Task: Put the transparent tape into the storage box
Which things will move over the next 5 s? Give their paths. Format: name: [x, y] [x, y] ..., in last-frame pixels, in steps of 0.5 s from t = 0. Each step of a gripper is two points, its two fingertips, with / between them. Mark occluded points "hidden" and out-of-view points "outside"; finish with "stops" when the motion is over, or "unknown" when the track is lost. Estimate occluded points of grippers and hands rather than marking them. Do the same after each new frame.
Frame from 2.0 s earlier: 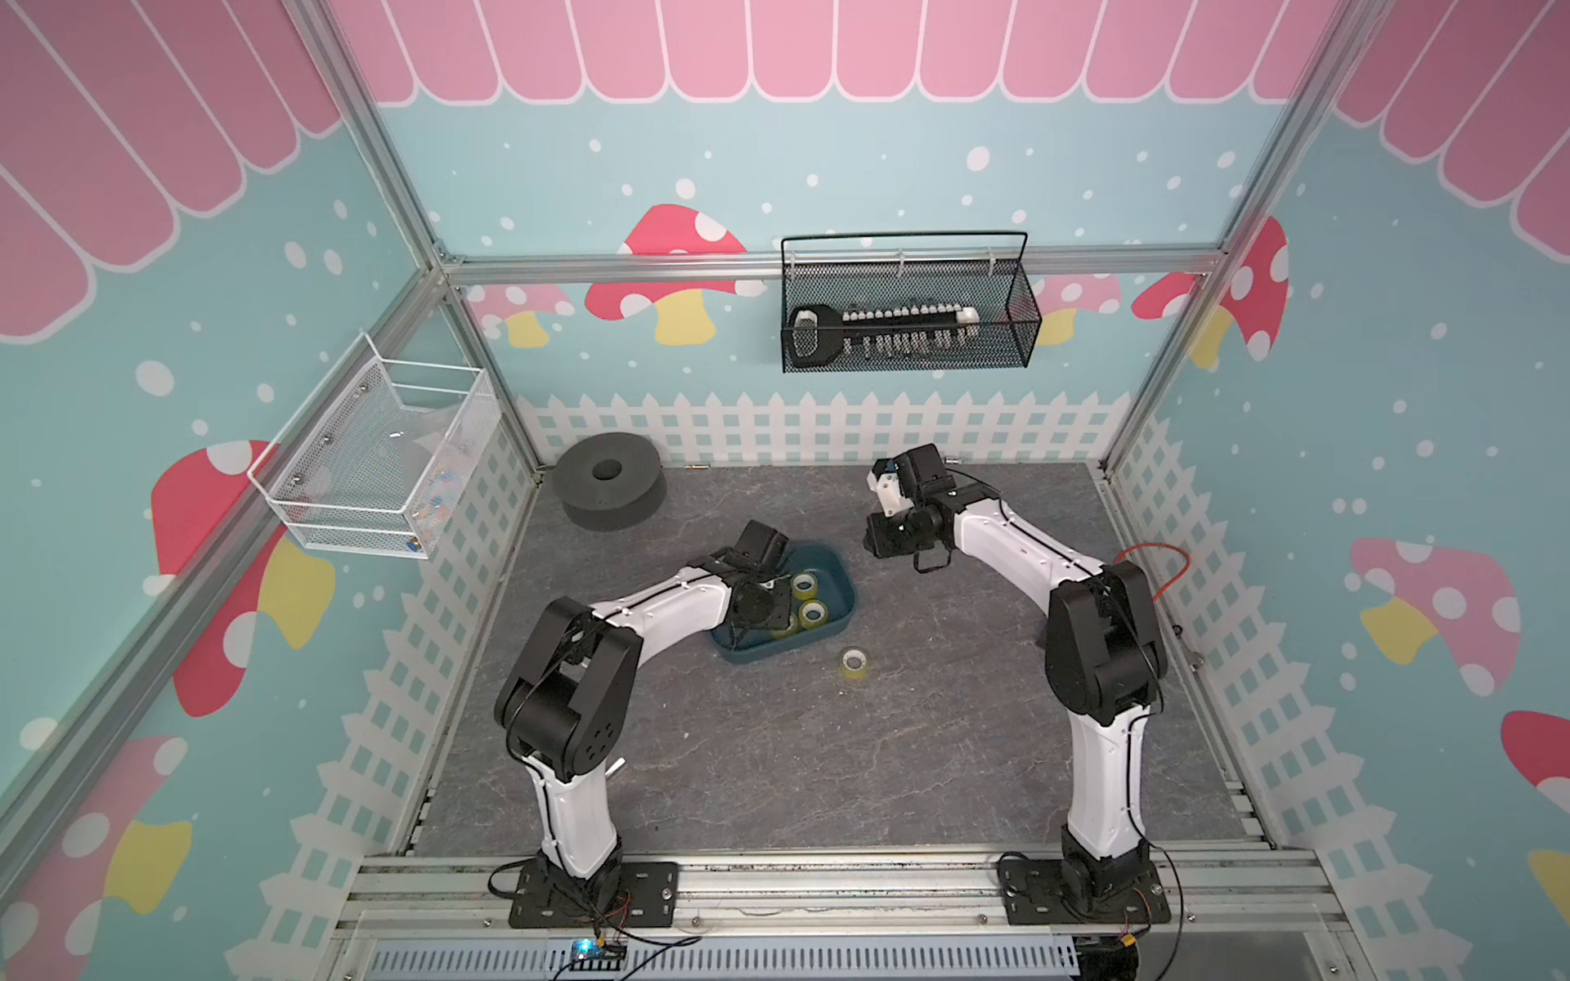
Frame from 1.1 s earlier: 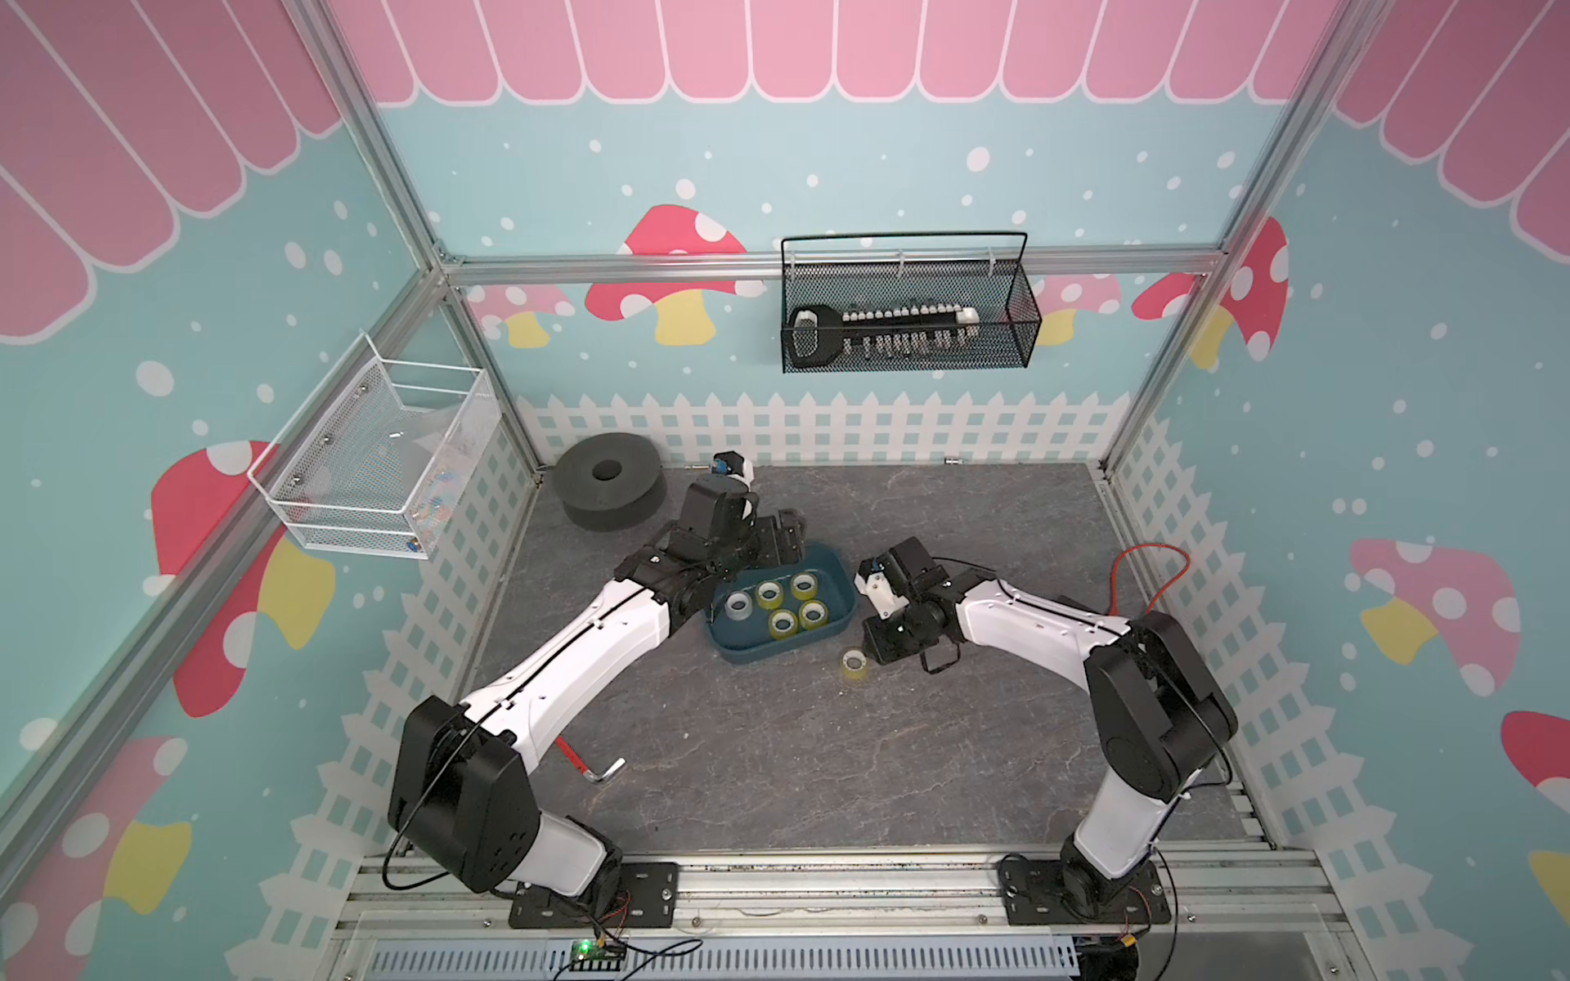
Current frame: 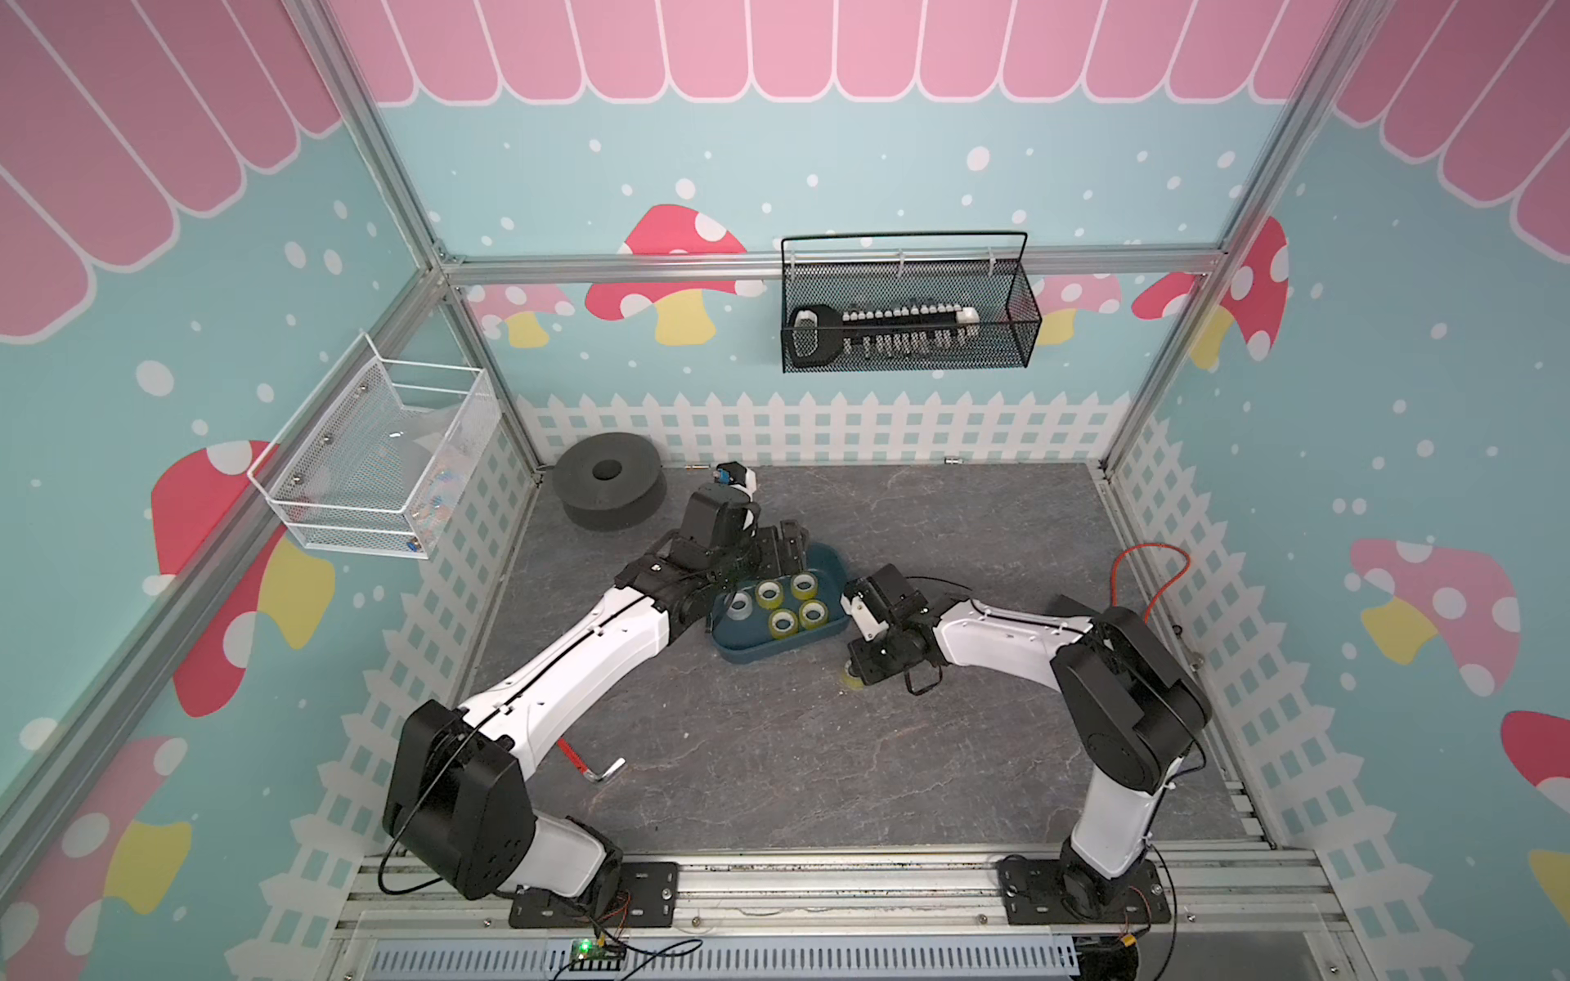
transparent tape roll: [854, 670] [851, 658] [827, 602] [767, 583] [745, 620] [743, 633] stops
robot's left gripper: [749, 541]/[805, 536] [749, 541]/[805, 536] [732, 525]/[789, 518] [687, 512]/[745, 498] [686, 516]/[743, 502] stops
robot's right gripper: [855, 669]/[869, 663] [861, 666]/[867, 664] [834, 575]/[840, 573] [773, 580]/[777, 576] [747, 626]/[751, 621] [748, 632]/[751, 628] [748, 632]/[752, 628] [749, 633]/[755, 624] [745, 626]/[753, 615] [770, 599]/[781, 588] [804, 533]/[817, 524]

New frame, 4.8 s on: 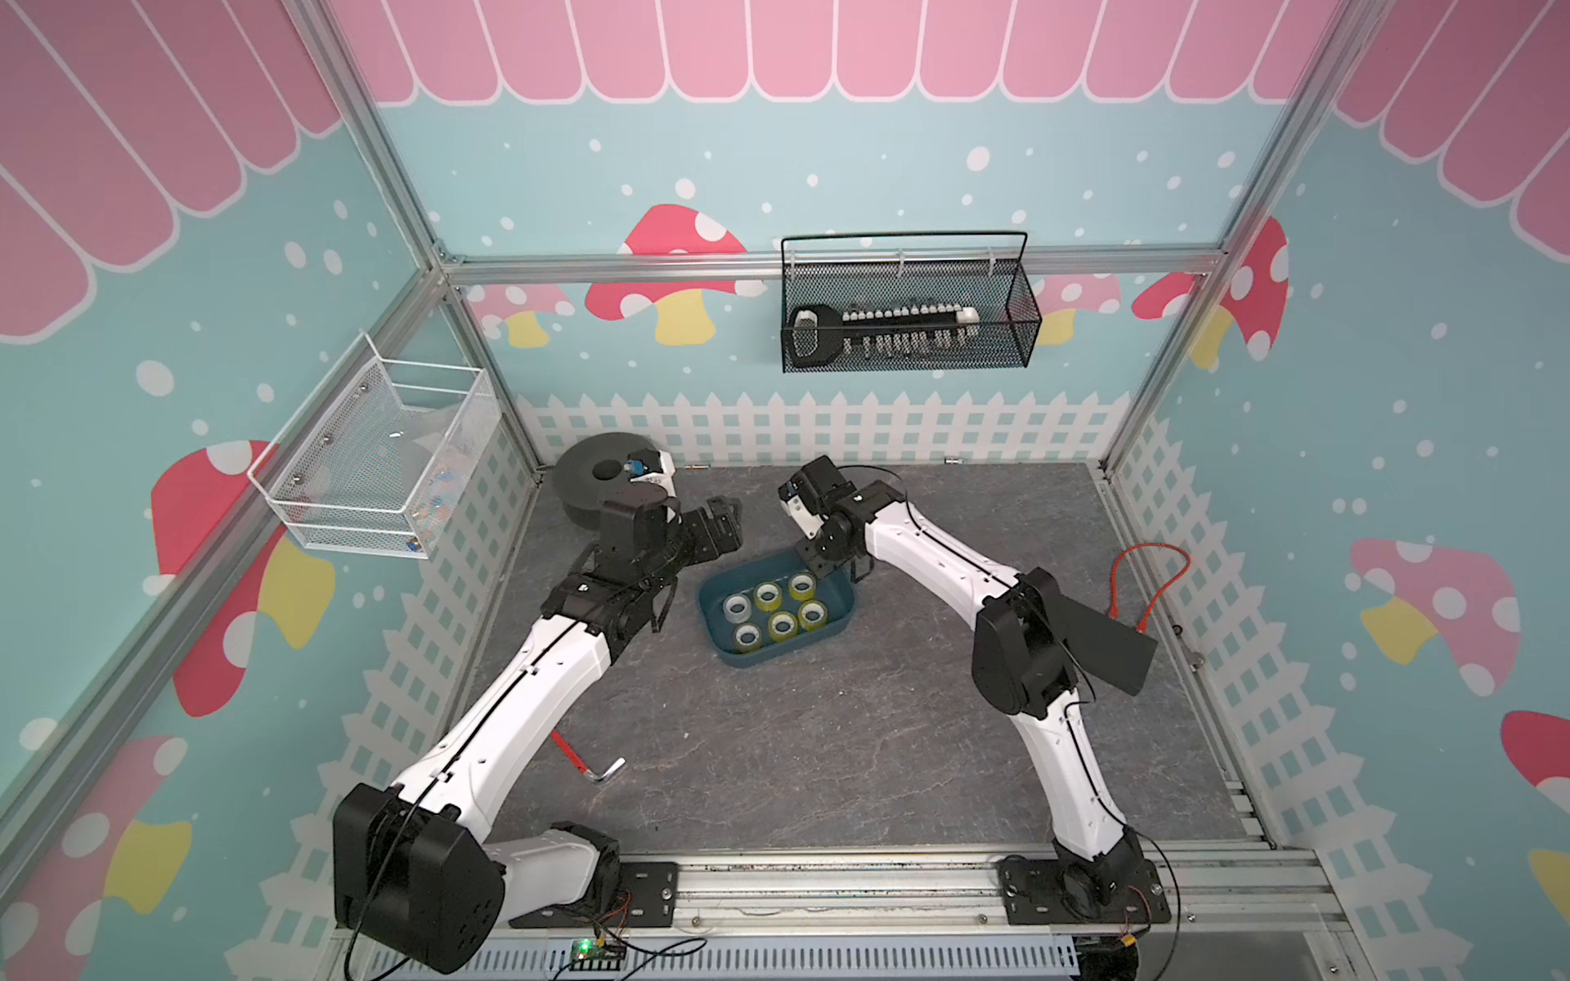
robot's left gripper: [681, 519]/[737, 504] [693, 536]/[747, 521] [694, 538]/[748, 522] [695, 540]/[748, 524] [692, 523]/[747, 511] [631, 550]/[690, 539] [618, 593]/[677, 587] [606, 590]/[665, 583] [600, 584]/[658, 578] [613, 580]/[670, 580] [613, 580]/[671, 580]
robot's right gripper: [814, 561]/[826, 551] [800, 531]/[812, 523] [804, 546]/[816, 539] [811, 558]/[822, 550] [814, 513]/[840, 500] [912, 534]/[956, 521] [1002, 571]/[1068, 576] [1039, 590]/[1104, 603] [1029, 581]/[1094, 589] [1016, 588]/[1080, 589] [1016, 587]/[1080, 588]

